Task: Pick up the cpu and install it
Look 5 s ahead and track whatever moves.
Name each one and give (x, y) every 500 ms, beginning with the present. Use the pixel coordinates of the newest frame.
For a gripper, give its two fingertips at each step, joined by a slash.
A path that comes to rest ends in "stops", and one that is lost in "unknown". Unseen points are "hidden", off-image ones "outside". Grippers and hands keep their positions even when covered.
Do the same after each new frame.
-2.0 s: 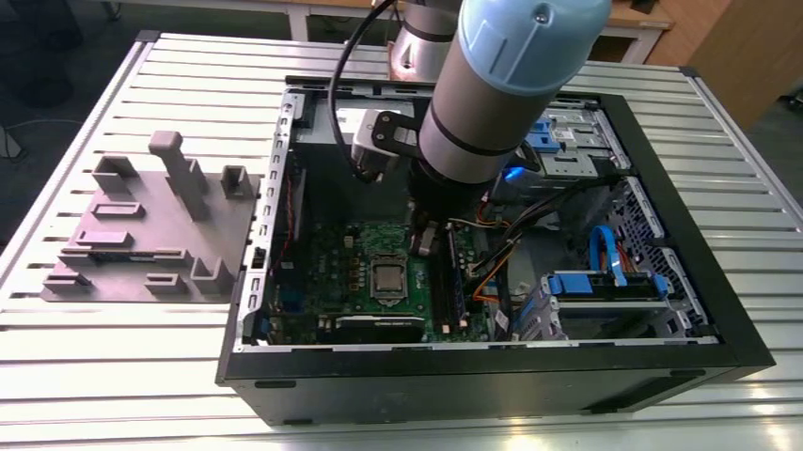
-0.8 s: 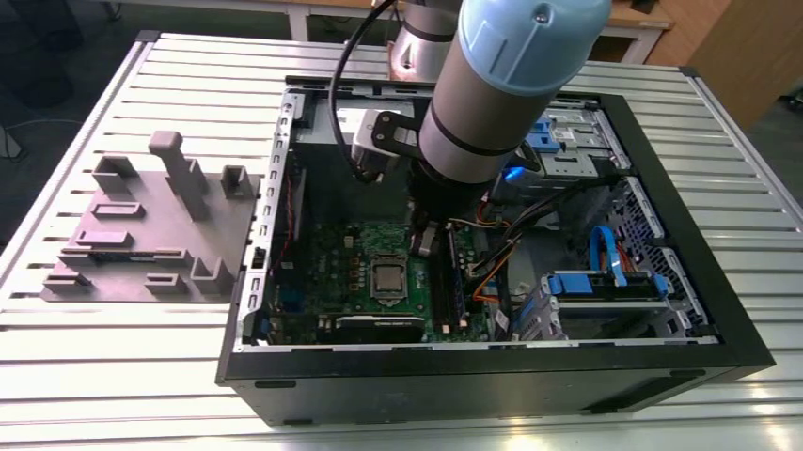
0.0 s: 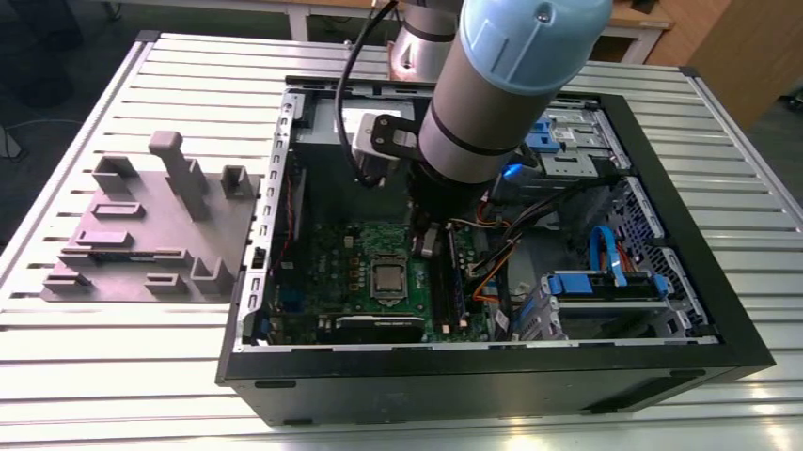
gripper: (418, 243)/(418, 243) (417, 246)/(417, 246) (417, 250)/(417, 250) (416, 253)/(416, 253) (416, 256)/(416, 256) (416, 260)/(416, 260) (416, 266)/(416, 266) (417, 271)/(417, 272) (416, 274)/(416, 274) stops

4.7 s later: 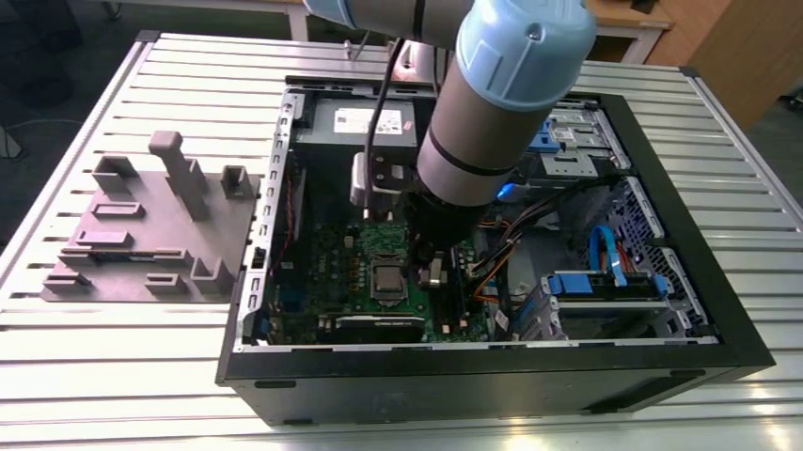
gripper: (416, 278)/(416, 278) (416, 280)/(416, 280) (417, 282)/(417, 282) (417, 283)/(417, 283) (417, 285)/(417, 286) (417, 288)/(417, 288) (417, 290)/(417, 290) (417, 293)/(417, 294) stops

